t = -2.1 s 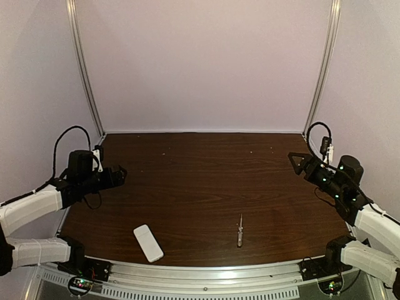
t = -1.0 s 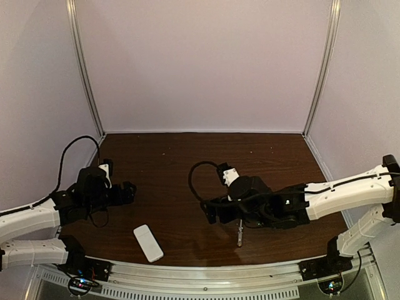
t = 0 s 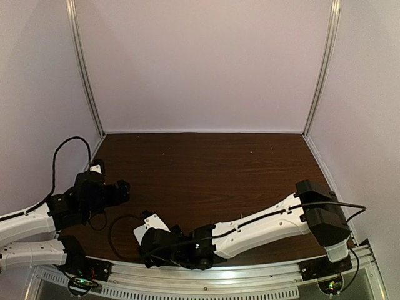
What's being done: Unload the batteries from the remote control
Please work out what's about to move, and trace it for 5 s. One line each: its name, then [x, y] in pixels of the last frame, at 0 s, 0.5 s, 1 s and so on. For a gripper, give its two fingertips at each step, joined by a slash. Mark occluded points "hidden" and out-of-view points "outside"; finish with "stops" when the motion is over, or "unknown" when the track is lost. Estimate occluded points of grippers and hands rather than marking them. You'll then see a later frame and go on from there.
white remote control: [148, 243] [148, 243] [151, 243] [157, 241] [174, 232] [196, 212] [206, 196] [206, 190] [202, 191] [201, 189] [204, 189]
white battery cover: [142, 231] [142, 231] [144, 230] [151, 229] [167, 220] [187, 200] [198, 183] [199, 175] [195, 176] [195, 173] [201, 172]
left gripper: [129, 185]/[123, 181] [127, 186]/[121, 181] [128, 186]/[122, 181] [130, 186]/[124, 182] [138, 186]/[130, 181] [156, 184]/[147, 179] [169, 183]/[160, 178] [177, 185]/[168, 181] [186, 190]/[177, 187] [197, 188]/[189, 187] [203, 188]/[196, 188]
right gripper: [143, 249]/[159, 242] [142, 249]/[159, 243] [146, 249]/[161, 243] [153, 248]/[168, 241] [171, 241]/[186, 232] [197, 225]/[209, 215] [207, 209]/[220, 201] [203, 201]/[218, 197] [196, 201]/[213, 199] stops

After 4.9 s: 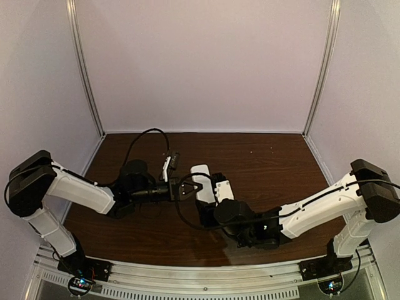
white remote control: [204, 187] [204, 194] [205, 204] [205, 211] [205, 213] [205, 214] [206, 211] [210, 206] [219, 190] [216, 185] [206, 191]
white battery cover: [200, 171] [204, 178] [209, 188] [211, 195] [211, 196] [212, 197] [214, 196] [219, 192] [232, 179] [231, 179] [221, 185]
left gripper: [202, 187]/[195, 187] [204, 194]/[200, 194] [205, 203]/[202, 204] [204, 210]/[202, 211] [204, 212]/[202, 212] [204, 212]/[202, 213] [204, 210]/[201, 207] [202, 201]/[198, 191] [186, 196]/[175, 181] [187, 197]/[177, 174] [192, 205]/[184, 179]
right gripper: [196, 201]/[214, 198] [198, 205]/[221, 199] [218, 200]/[235, 182] [212, 211]/[222, 192] [210, 211]/[218, 195] [209, 211]/[214, 203] [210, 208]/[212, 208] [213, 202]/[216, 204] [224, 187]/[226, 190] [222, 182]/[224, 187] [212, 188]/[216, 194]

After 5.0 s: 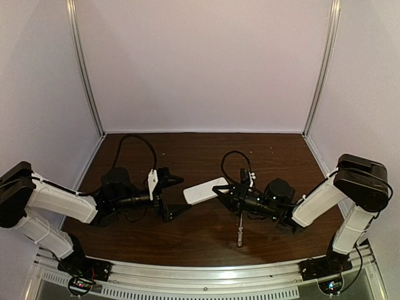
white remote control: [206, 191] [204, 192] [203, 191] [204, 190] [204, 189] [203, 194] [201, 202] [199, 210] [205, 206] [210, 205] [211, 206]
white battery cover: [221, 185] [219, 187] [218, 186] [219, 185] [220, 185] [218, 190] [216, 199] [214, 208] [221, 205] [226, 204] [227, 206]
left gripper: [192, 206]/[184, 179] [199, 203]/[191, 178] [202, 202]/[195, 180] [203, 199]/[198, 182] [203, 198]/[198, 183] [201, 203]/[197, 187] [198, 210]/[195, 194] [195, 218]/[193, 202] [201, 214]/[199, 198] [206, 213]/[204, 197] [207, 214]/[205, 197]
right gripper: [212, 188]/[216, 194] [211, 190]/[214, 196] [209, 189]/[213, 195] [210, 188]/[214, 193] [208, 185]/[211, 196] [211, 185]/[214, 197] [221, 188]/[225, 193] [231, 191]/[236, 189] [222, 196]/[226, 193] [220, 198]/[223, 195] [222, 200]/[225, 197]

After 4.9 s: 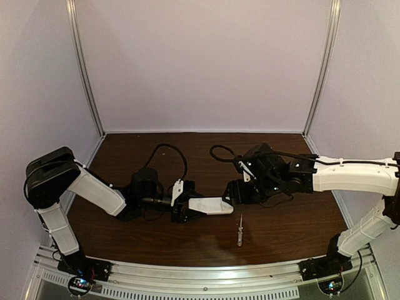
white battery cover: [227, 206] [227, 206] [227, 206] [227, 207] [226, 209] [226, 208] [225, 208] [225, 208] [226, 207] [231, 205] [244, 197]
right gripper: [222, 199]/[225, 197] [221, 202]/[224, 200] [220, 204]/[223, 201] [221, 204]/[224, 202] [223, 205]/[226, 202] [225, 204]/[227, 202] [224, 204]/[226, 202] [222, 206]/[225, 204] [222, 205]/[225, 203] [226, 203]/[229, 201] [239, 195]/[242, 193]

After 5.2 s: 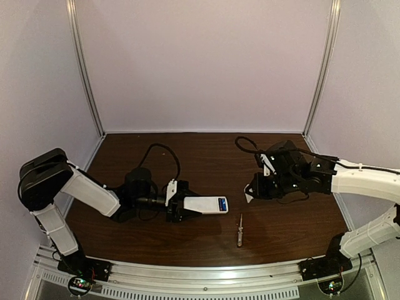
white remote control: [206, 205] [204, 203] [204, 203] [202, 197] [198, 196] [195, 207] [196, 217] [196, 220] [201, 223] stops
white battery cover: [249, 194] hidden hidden [271, 211] [271, 211] [271, 211] hidden [271, 211] hidden hidden hidden
left gripper: [202, 213]/[201, 196] [199, 211]/[198, 194] [201, 211]/[199, 194] [200, 206]/[197, 189] [196, 205]/[193, 188] [192, 217]/[190, 199] [191, 226]/[191, 208] [192, 229]/[192, 212] [198, 230]/[198, 214] [200, 231]/[199, 215] [198, 229]/[196, 211]
right gripper: [245, 191]/[248, 189] [269, 199]/[272, 198] [267, 210]/[271, 207] [262, 212]/[266, 206] [257, 208]/[257, 201] [246, 222]/[243, 213] [237, 242]/[235, 230] [237, 242]/[237, 229] [243, 236]/[242, 223] [242, 235]/[240, 223] [239, 237]/[241, 227]

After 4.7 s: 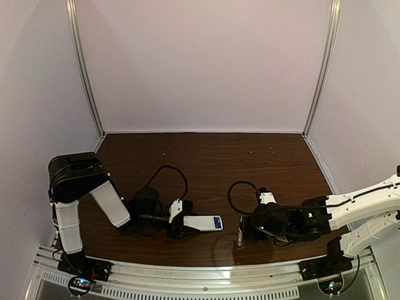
clear-handled screwdriver: [240, 231] [240, 231] [240, 231] hidden [243, 228] [241, 219] [225, 223] [212, 231] [205, 234] [202, 231] [202, 232]
left gripper: [200, 231]/[199, 215] [197, 228]/[194, 208] [194, 225]/[188, 202] [191, 224]/[183, 199] [190, 224]/[182, 200] [191, 227]/[186, 203] [193, 231]/[198, 208] [194, 233]/[201, 216] [193, 233]/[200, 221] [197, 231]/[201, 223] [198, 231]/[200, 226]
right gripper: [241, 236]/[239, 224] [238, 238]/[242, 230] [236, 240]/[245, 235] [235, 241]/[244, 239] [240, 239]/[247, 238] [244, 232]/[249, 229] [235, 237]/[239, 233] [226, 244]/[229, 239] [220, 245]/[223, 241] [218, 243]/[221, 238] [217, 242]/[220, 238]

